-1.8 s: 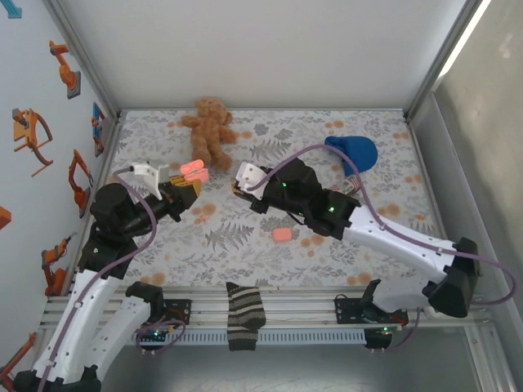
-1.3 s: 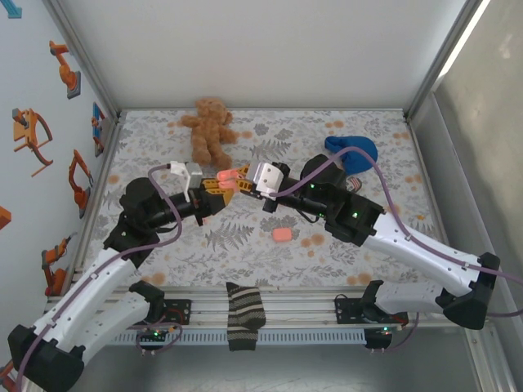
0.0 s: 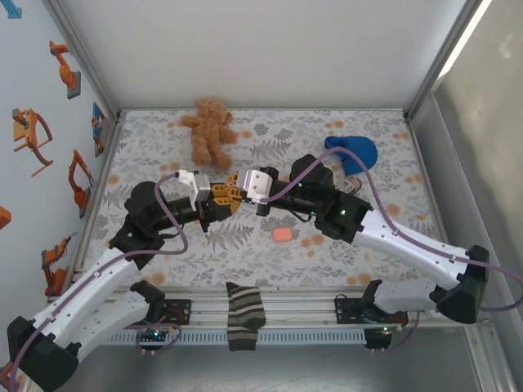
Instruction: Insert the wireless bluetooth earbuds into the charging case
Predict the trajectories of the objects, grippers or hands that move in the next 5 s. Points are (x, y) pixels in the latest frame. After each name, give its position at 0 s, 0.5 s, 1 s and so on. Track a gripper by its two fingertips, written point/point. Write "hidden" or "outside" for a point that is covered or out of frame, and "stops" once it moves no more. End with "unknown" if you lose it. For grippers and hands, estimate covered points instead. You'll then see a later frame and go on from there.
pink charging case: (233, 185) (233, 185) (234, 185) (236, 185) (237, 186) (237, 185) (240, 183) (243, 181) (246, 179) stops
pink earbud: (230, 182) (231, 183) (231, 184) (232, 186) (232, 191) (233, 190) (236, 188) (239, 185) (241, 183) stops
robot's left gripper: (238, 194)/(240, 201) (237, 195)/(239, 201) (237, 195)/(239, 201) (237, 193)/(239, 199) (236, 193)/(238, 199) (234, 191)/(237, 197) (241, 188)/(243, 194) (245, 184)/(247, 190) stops
robot's right gripper: (228, 187)/(229, 182) (227, 189)/(229, 182) (227, 191)/(229, 182) (228, 190)/(233, 173) (240, 177)/(248, 160) (273, 162)/(284, 153) (263, 172)/(273, 169) (257, 178)/(267, 176) (255, 177)/(262, 176) (255, 178)/(258, 177) (258, 174)/(260, 173)

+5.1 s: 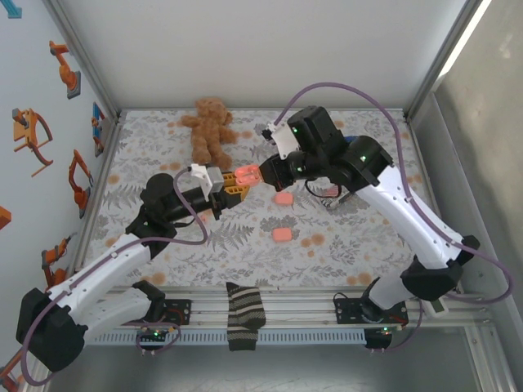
pink charging case: (248, 176) (249, 177) (249, 179) (247, 176) (248, 177) (248, 179) (248, 179) (248, 178) (246, 177) (237, 178) (227, 183)
pink earbud: (244, 180) (246, 178) (250, 166) (245, 169) (244, 175) (244, 176) (244, 178) (243, 179) (241, 181) (233, 183) (222, 188)
robot's left gripper: (245, 182)/(248, 188) (247, 184)/(249, 190) (248, 187)/(249, 193) (248, 185)/(249, 190) (248, 188)/(248, 193) (247, 189)/(248, 195) (248, 190)/(248, 195) (248, 187)/(248, 193) (244, 187)/(246, 194) (237, 183)/(239, 190) (225, 191)/(228, 198)
robot's right gripper: (261, 172)/(263, 171) (264, 168)/(265, 167) (254, 167)/(254, 166) (251, 172)/(251, 171) (252, 179)/(252, 178) (249, 181)/(249, 180) (249, 187)/(249, 182) (248, 191)/(248, 179) (251, 182)/(254, 167) (295, 145)/(309, 135) (275, 177)/(283, 175)

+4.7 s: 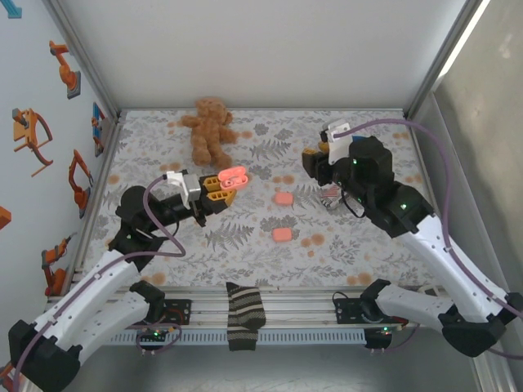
pink charging case: (233, 178) (223, 186) (220, 189) stops
pink earbud: (228, 183) (218, 191) (215, 194) stops
robot's left gripper: (232, 185)/(234, 192) (220, 192)/(223, 200) (217, 194)/(220, 201) stops
robot's right gripper: (305, 151)/(318, 146) (259, 184)/(266, 183) (224, 198)/(233, 195) (206, 211)/(215, 206) (197, 215)/(206, 210) (197, 219)/(204, 214) (197, 222)/(204, 217) (199, 221)/(203, 218) (200, 221)/(203, 219) (201, 219)/(204, 217) (218, 204)/(221, 201)

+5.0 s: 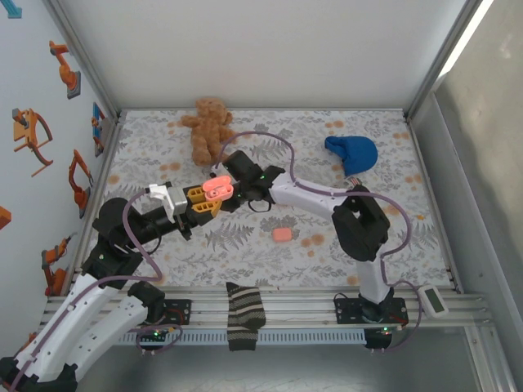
pink charging case: (218, 189) (220, 188) (229, 183) (239, 182) (244, 182) stops
pink earbud: (213, 194) (215, 193) (224, 187) (234, 186) (239, 187) stops
pink earbud: hidden hidden (275, 154) (270, 160) (263, 166) (255, 173) (252, 177) (251, 180) stops
robot's left gripper: (216, 193)/(219, 200) (218, 193)/(221, 200) (226, 189)/(229, 195) (237, 189)/(239, 195) (242, 189)/(244, 196) (244, 190)/(246, 197) (245, 190)/(246, 197) (245, 190)/(246, 197) (244, 190)/(246, 197) (243, 189)/(245, 195) (245, 185)/(247, 192)
robot's right gripper: (218, 203)/(222, 201) (251, 177)/(255, 174) (274, 159)/(278, 156) (273, 163)/(275, 159) (265, 169)/(267, 164) (257, 176)/(258, 171) (255, 182)/(256, 177) (255, 184)/(255, 178) (253, 188)/(254, 178) (257, 175)/(266, 150) (263, 165)/(284, 139)

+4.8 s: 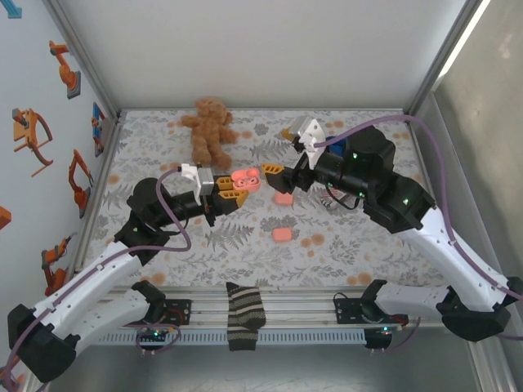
pink charging case: (246, 180) (247, 180) (249, 179) (249, 179) (250, 182) (252, 185) (255, 193) (257, 206) (261, 213) (263, 214) (266, 214)
robot's left gripper: (244, 187)/(246, 193) (245, 186)/(247, 193) (248, 187)/(249, 194) (249, 187)/(250, 193) (249, 188)/(251, 195) (250, 187)/(251, 194) (253, 195)/(255, 198) (255, 211)/(259, 211) (260, 216)/(264, 215) (257, 217)/(265, 214) (231, 195)/(243, 193)
robot's right gripper: (263, 165)/(282, 136) (263, 169)/(283, 150) (250, 183)/(265, 173) (245, 185)/(256, 176) (247, 186)/(257, 175) (258, 184)/(271, 170) (292, 184)/(320, 174) (308, 198)/(336, 194) (308, 197)/(336, 194) (311, 194)/(340, 192) (337, 185)/(368, 186)

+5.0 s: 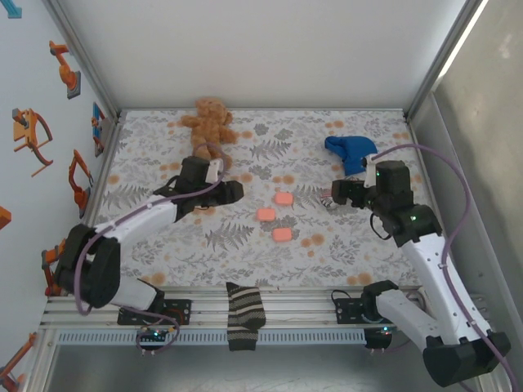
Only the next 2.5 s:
robot's left gripper: (230, 194)/(243, 192) (155, 179)/(186, 177) (148, 184)/(178, 184) (152, 185)/(180, 187) (149, 182)/(175, 182) (148, 181)/(174, 181)
robot's right gripper: (337, 185)/(369, 185) (364, 195)/(397, 200) (362, 199)/(392, 203) (354, 185)/(382, 187) (352, 175)/(380, 178) (352, 178)/(379, 181)

